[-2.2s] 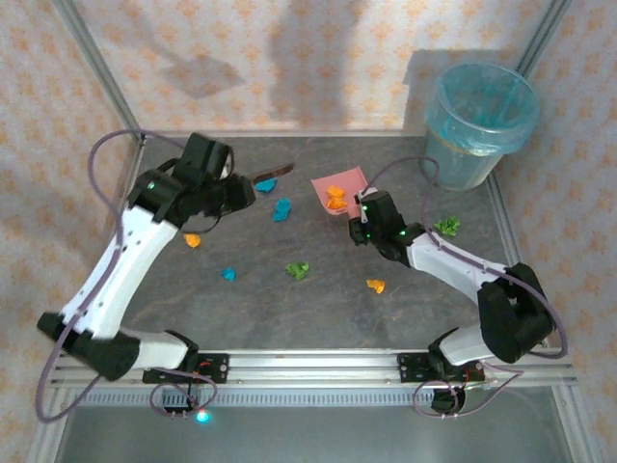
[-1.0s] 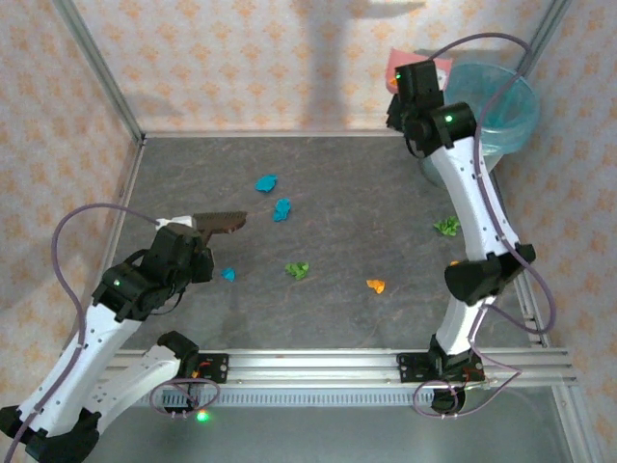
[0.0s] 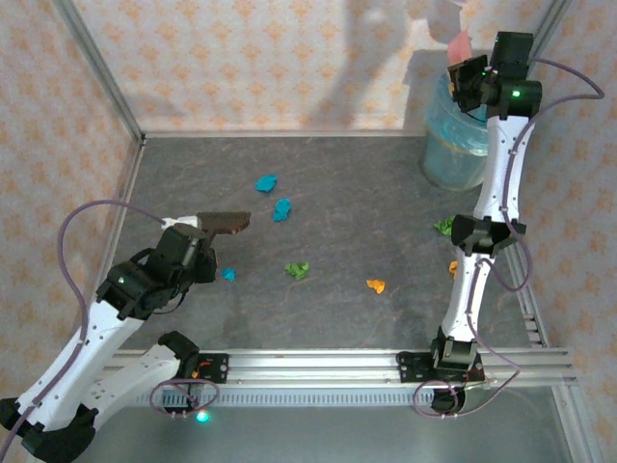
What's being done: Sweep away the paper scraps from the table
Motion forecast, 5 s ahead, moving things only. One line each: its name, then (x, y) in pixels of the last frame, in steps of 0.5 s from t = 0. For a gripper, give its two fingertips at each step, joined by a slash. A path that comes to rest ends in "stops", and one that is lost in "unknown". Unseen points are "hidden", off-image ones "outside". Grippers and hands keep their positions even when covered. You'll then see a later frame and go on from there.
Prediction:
brown hand brush: (220, 229) (217, 228) (216, 227) (205, 222) (187, 217) (178, 215) (184, 219) (216, 220) (253, 211) (265, 207) (267, 207)
pink dustpan: (461, 54) (462, 53) (466, 55) (386, 47) (306, 112) (316, 181) (348, 201) (337, 210) (326, 222) (321, 228) (318, 229)
robot's left gripper: (197, 257)/(208, 256) (196, 256)/(207, 255) (194, 256)/(206, 255) (190, 255)/(201, 254) (173, 254)/(184, 252) (168, 255)/(179, 251) (172, 254)/(184, 251) (198, 249)/(209, 248) (235, 224)/(246, 222) (251, 214)/(261, 211) (254, 216)/(263, 212)
robot's right gripper: (449, 76)/(450, 83) (453, 67)/(451, 75) (456, 66)/(454, 74) (417, 60)/(419, 68) (302, 149)/(310, 149) (335, 212)/(342, 209) (380, 240)/(387, 238) (353, 241)/(360, 240) (345, 248)/(351, 246) (343, 254)/(349, 251) (340, 254)/(346, 251)

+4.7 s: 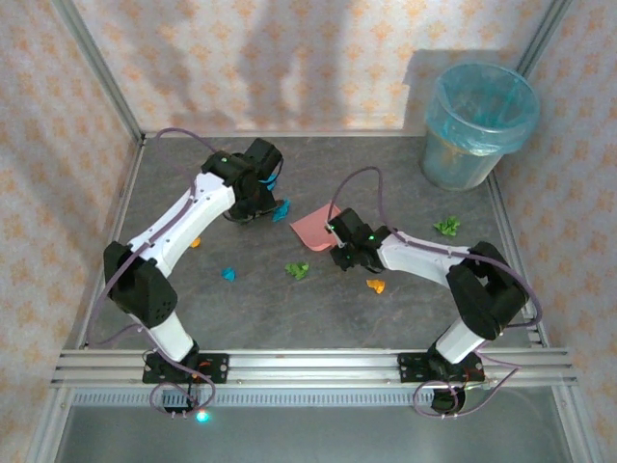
brown hand brush: (265, 207) (274, 208) (290, 213) (290, 206) (270, 176) (263, 166) (264, 170) (265, 176) (280, 189) (297, 196) (301, 194)
pink dustpan: (319, 229) (318, 228) (320, 227) (322, 225) (323, 225) (318, 222) (310, 218) (304, 214) stops
blue paper scrap: (281, 209) (293, 209) (313, 212) (324, 221) (322, 225) (316, 224) (308, 220) (300, 217) stops
blue paper scrap: (266, 183) (266, 183) (266, 183) hidden (266, 183) (266, 183) (266, 183) (266, 185) (276, 196) (295, 208) (296, 211)
robot's left gripper: (251, 216)/(261, 212) (260, 216)/(269, 211) (280, 224)/(290, 221) (274, 228)/(284, 226) (262, 209)/(272, 207) (242, 160)/(252, 155) (256, 173)/(265, 170) (262, 187)/(270, 183) (274, 200)/(282, 195) (289, 209)/(298, 204) (296, 209)/(305, 203)
robot's right gripper: (341, 254)/(347, 251) (341, 254)/(346, 251) (342, 252)/(347, 249) (344, 250)/(349, 247) (344, 250)/(350, 247) (344, 249)/(349, 246) (329, 239)/(335, 236) (325, 240)/(330, 237) stops

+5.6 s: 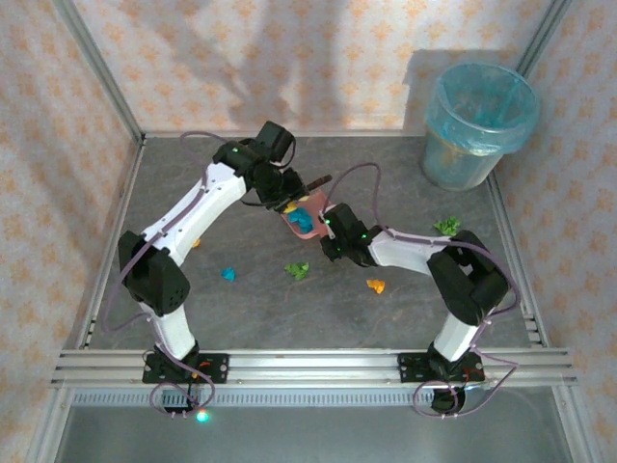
brown hand brush: (306, 191) (268, 156) (203, 187) (197, 214) (206, 224) (213, 225) (215, 225) (215, 225) (215, 225) (213, 224) (202, 221)
pink dustpan: (308, 215) (309, 209) (319, 197) (350, 154) (399, 111) (458, 72) (469, 64) (458, 59) (461, 62) (453, 51) (361, 59)
blue paper scrap: (305, 223) (305, 216) (314, 204) (346, 161) hidden hidden hidden hidden hidden hidden hidden
blue paper scrap: (297, 214) (296, 209) (304, 194) (336, 150) hidden hidden hidden hidden hidden hidden hidden
robot's left gripper: (295, 204)/(303, 199) (261, 179)/(269, 172) (188, 223)/(199, 220) (185, 257)/(196, 255) (197, 262)/(208, 261) (199, 262)/(210, 260) (200, 262)/(211, 260) (200, 262)/(211, 260) (200, 262)/(211, 260) (200, 262)/(211, 260) (191, 260)/(202, 258)
robot's right gripper: (328, 243)/(333, 241) (329, 240)/(335, 237) (332, 231)/(337, 229) (351, 194)/(358, 194) (390, 148)/(398, 149) (442, 109)/(448, 114) (453, 83)/(455, 90) (443, 81)/(443, 89) (443, 84)/(443, 92) (456, 72)/(457, 80) (349, 111)/(356, 114)

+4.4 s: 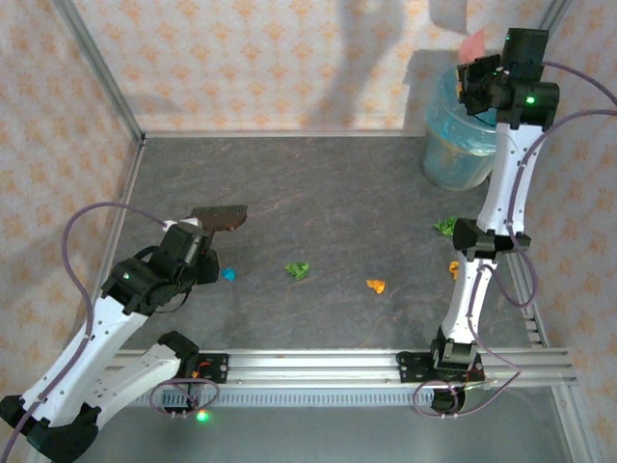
brown hand brush: (215, 225) (206, 222) (184, 217) (203, 223) (221, 229) (248, 238) (267, 242) (273, 243) (277, 245) (280, 247) (283, 249)
pink dustpan: (472, 53) (374, 44) (311, 117) (324, 169) (336, 221) (342, 257) (338, 280) (329, 287) (319, 284) (309, 279) (302, 269)
green paper scrap: (297, 270) (297, 270) (297, 270) (297, 270) (297, 270) (297, 270) (297, 270) (296, 269) (295, 266) (293, 262) (292, 255)
robot's left gripper: (200, 262)/(211, 260) (195, 260)/(206, 258) (180, 260)/(191, 257) (180, 260)/(191, 257) (194, 260)/(205, 258) (230, 259)/(241, 257) (245, 261)/(255, 259) (251, 261)/(261, 258) (253, 265)/(263, 263) (256, 268)/(265, 266) (257, 271)/(266, 268)
robot's right gripper: (457, 76)/(458, 84) (373, 89)/(378, 94) (328, 154)/(336, 154) (385, 215)/(392, 214) (363, 264)/(369, 262) (364, 284)/(370, 283) (364, 301)/(370, 299) (360, 314)/(366, 311) (349, 310)/(355, 307) (337, 303)/(342, 299) (329, 297)/(335, 293)

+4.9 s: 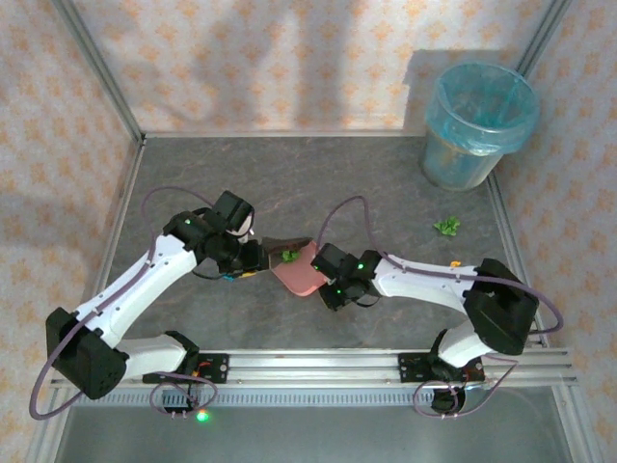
brown hand brush: (281, 248) (289, 252) (268, 244) (216, 247) (218, 270) (226, 264) (232, 261) (234, 260) stops
pink dustpan: (302, 271) (304, 262) (300, 265) (284, 280) (271, 287) (261, 282) (256, 278) (268, 281) (268, 285) (262, 284) (262, 279)
green paper scrap: (290, 255) (297, 257) (292, 261) (275, 276) (259, 284) (250, 279) (246, 275) (257, 278) (259, 280) (253, 279) (255, 276)
robot's left gripper: (256, 270)/(266, 268) (262, 273)/(271, 270) (241, 257)/(250, 253) (199, 273)/(210, 269) (202, 292)/(213, 287) (218, 289)/(227, 283) (229, 293)/(237, 286) (230, 291)/(238, 285) (230, 293)/(238, 286) (235, 296)/(243, 289) (242, 296)/(249, 289)
robot's right gripper: (330, 298)/(336, 294) (330, 291)/(335, 288) (330, 293)/(335, 290) (319, 303)/(323, 298) (307, 307)/(311, 302) (300, 306)/(304, 301) (291, 302)/(295, 297) (308, 306)/(313, 301) (304, 305)/(309, 301) (296, 306)/(300, 302) (290, 304)/(295, 300)

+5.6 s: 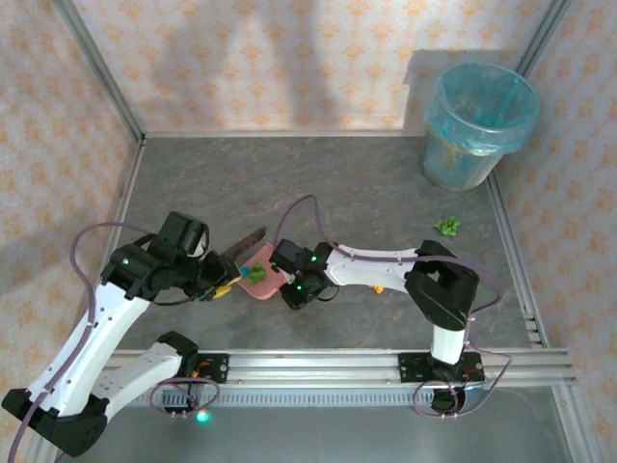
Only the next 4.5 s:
brown hand brush: (236, 252) (236, 249) (235, 246) (219, 233) (194, 222) (192, 230) (193, 231) (202, 235) (206, 234) (210, 233)
pink dustpan: (263, 274) (265, 271) (266, 267) (274, 256) (304, 210) (370, 127) (436, 70) (457, 56) (464, 51) (469, 50)
small blue paper scrap: (245, 272) (247, 271) (249, 270) (257, 260) (285, 212) (357, 132) (424, 90) hidden hidden hidden
green paper scrap: (256, 273) (260, 272) (263, 270) (272, 261) (298, 218) (368, 141) (434, 95) hidden hidden hidden
robot's left gripper: (230, 285)/(238, 278) (237, 295)/(245, 289) (242, 294)/(249, 287) (213, 271)/(221, 265) (192, 277)/(202, 271) (192, 281)/(201, 276) (191, 282)/(201, 277) (200, 285)/(209, 281) (205, 282)/(214, 278) (207, 281)/(216, 276)
robot's right gripper: (293, 301)/(298, 297) (292, 300)/(297, 297) (291, 295)/(296, 292) (301, 292)/(306, 288) (319, 262)/(326, 260) (371, 169)/(378, 171) (421, 97)/(425, 103) (433, 72)/(433, 79) (433, 68)/(432, 76) (440, 62)/(437, 70)

